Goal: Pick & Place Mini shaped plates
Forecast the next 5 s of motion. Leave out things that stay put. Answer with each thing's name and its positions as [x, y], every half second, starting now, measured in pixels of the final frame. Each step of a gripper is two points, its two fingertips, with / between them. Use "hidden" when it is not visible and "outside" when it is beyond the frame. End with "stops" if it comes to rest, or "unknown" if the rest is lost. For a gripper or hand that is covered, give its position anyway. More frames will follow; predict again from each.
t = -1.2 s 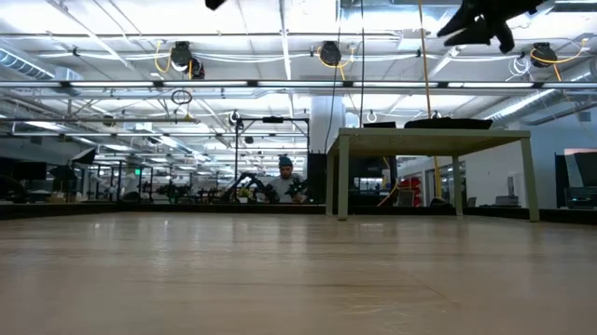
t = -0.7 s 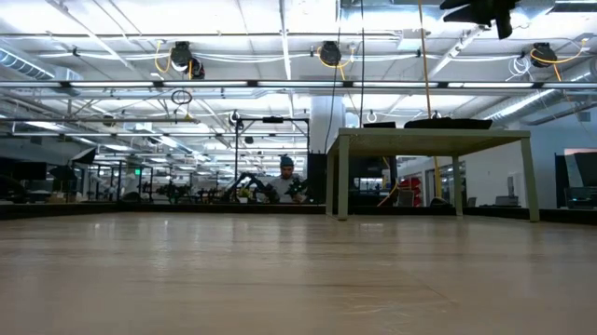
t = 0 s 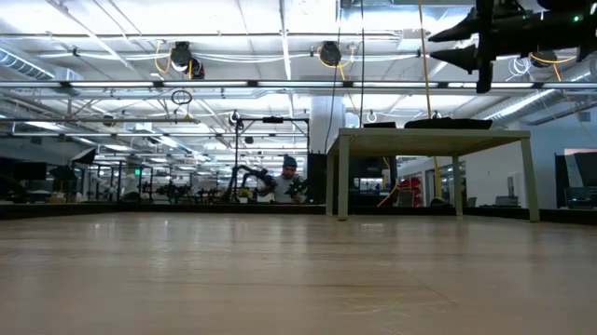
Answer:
robot's left gripper: outside outside [163, 6]/outside [169, 52]/[162, 31] [166, 61]/[158, 41] [166, 60]/[158, 40] [153, 32]/[142, 10] [142, 15]/outside stops
robot's right gripper: [429, 41]/[431, 53] [428, 53]/[429, 65] [429, 72]/[430, 84] [430, 86]/[431, 97] [431, 80]/[432, 92] stops

